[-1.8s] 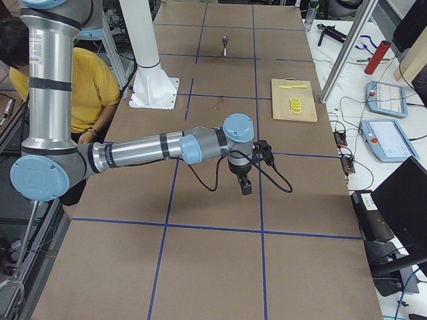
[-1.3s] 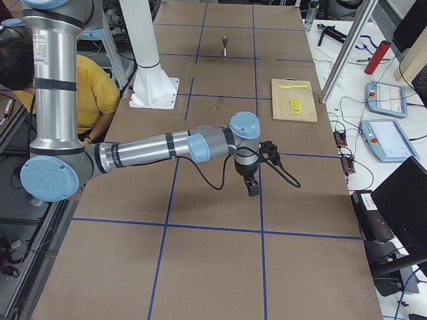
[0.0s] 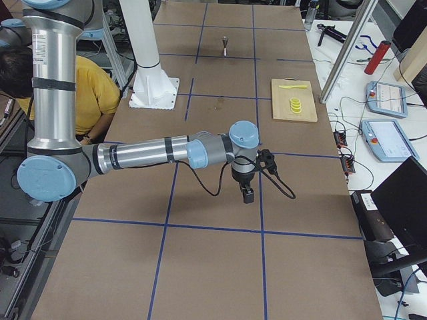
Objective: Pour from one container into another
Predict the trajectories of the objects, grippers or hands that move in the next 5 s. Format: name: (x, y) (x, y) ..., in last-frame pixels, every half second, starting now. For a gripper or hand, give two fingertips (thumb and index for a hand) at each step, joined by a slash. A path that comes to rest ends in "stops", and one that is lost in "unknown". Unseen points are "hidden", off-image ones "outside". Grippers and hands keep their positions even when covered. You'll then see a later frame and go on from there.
robot's left gripper: outside/(238, 5) (237, 20)/(232, 24) (227, 25)/(220, 27) (221, 37)/(214, 40) (220, 39)/(215, 43) (222, 39)/(217, 44) (223, 44)/(219, 49) (224, 46)/(220, 52) (225, 45)/(221, 51) (229, 44)/(225, 51) (230, 46)/(227, 52)

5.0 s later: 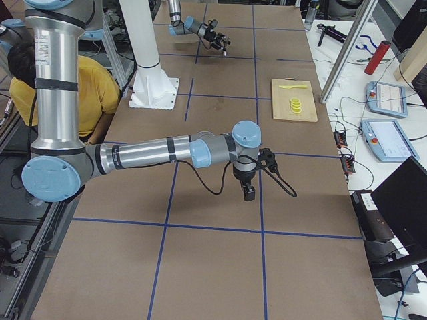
robot's right gripper: (239, 179)/(247, 199) (239, 178)/(247, 198) (240, 178)/(247, 198) (240, 178)/(248, 197) (242, 175)/(251, 194) (243, 167)/(251, 185) (238, 154)/(245, 171) (233, 142)/(239, 159) (220, 133)/(222, 148) (215, 129)/(215, 143) (210, 132)/(209, 146)

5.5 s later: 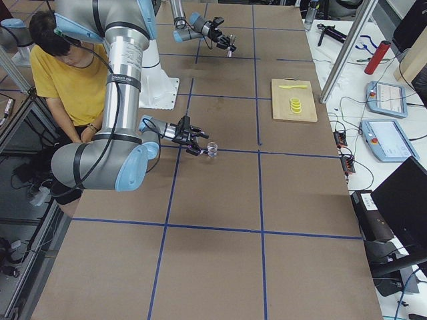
robot's right gripper: (209, 138)/(209, 152) (208, 141)/(208, 155) (207, 142)/(207, 156) (207, 142)/(207, 156) (208, 145)/(208, 158) (210, 147)/(210, 160) (212, 147)/(211, 160) (214, 145)/(213, 158) (218, 145)/(217, 156) (220, 146)/(219, 155) (222, 144)/(221, 151)

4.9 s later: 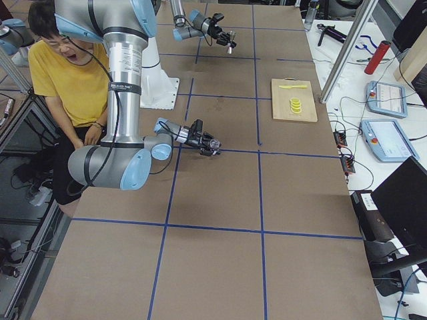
metal jigger: (231, 43) (231, 46) (232, 50) (232, 55) (231, 61) (230, 66) (230, 73) (230, 78) stops
small clear glass cup: (214, 146) (218, 126) (221, 107) (223, 90) (222, 76) (222, 62) (228, 64) (233, 65) (234, 62) stops
robot's left gripper: (236, 48)/(235, 49) (236, 48)/(235, 49) (237, 53)/(235, 54) (239, 61)/(238, 62) (239, 69)/(237, 70) (236, 72)/(233, 74) (234, 78)/(232, 79) (236, 85)/(233, 86) stops
robot's right gripper: (221, 146)/(221, 153) (224, 132)/(224, 138) (227, 109)/(228, 115) (228, 91)/(229, 96) (224, 73)/(225, 77) (225, 65)/(226, 69) (232, 68)/(234, 71) (237, 69)/(239, 72) (239, 66)/(242, 68) stops

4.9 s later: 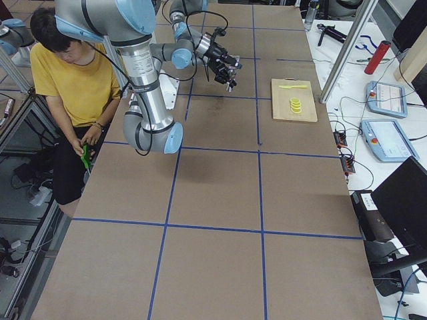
metal jigger: (231, 81) (231, 81) (232, 81) (232, 81) (232, 81) (232, 80) (232, 80) (232, 80) (232, 79) (233, 79) (242, 70)
small clear glass cup: (235, 61) (235, 63) (235, 63) (236, 63) (236, 64) (236, 65) (237, 65) (238, 65) (239, 63) (240, 62) (243, 65)
robot's left gripper: (236, 87)/(234, 89) (237, 87)/(234, 89) (237, 87)/(235, 88) (237, 87)/(235, 88) (237, 86)/(235, 88) (237, 86)/(235, 88) (237, 86)/(235, 87) (237, 85)/(235, 87) (237, 85)/(235, 87) (238, 85)/(235, 86) (245, 80)/(242, 82)

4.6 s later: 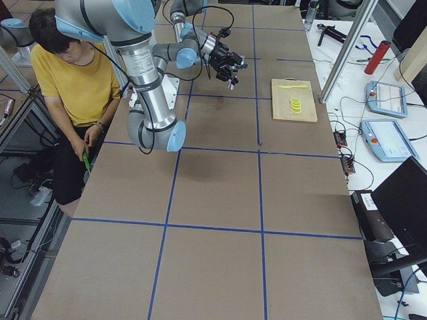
metal jigger: (233, 79) (245, 68) (250, 54) (250, 39) (244, 28) (239, 22) (237, 27) (236, 31) (232, 36) stops
small clear glass cup: (240, 61) (244, 67) (244, 77) (242, 92) (243, 96) (243, 98) stops
hand on the right: (85, 141)/(89, 147) (82, 139)/(86, 145) (81, 139)/(85, 145) (81, 140)/(85, 146) (80, 137)/(84, 141) (78, 135)/(83, 138) (77, 137)/(82, 141) (76, 139)/(80, 145) (73, 135)/(77, 142) (76, 132)/(80, 138) (82, 128)/(86, 133)
robot's left gripper: (238, 84)/(236, 86) (249, 77)/(247, 79) (262, 57)/(260, 59) (257, 44)/(256, 46) (245, 29)/(244, 31) (243, 26)/(243, 27) (242, 30)/(242, 32) (239, 36)/(239, 38) (236, 41)/(236, 43) stops
robot's right gripper: (243, 68)/(247, 67) (245, 70)/(248, 71) (246, 83)/(248, 87) (246, 97)/(247, 102) (247, 100)/(248, 104) (247, 102)/(248, 107) (247, 104)/(248, 109) stops

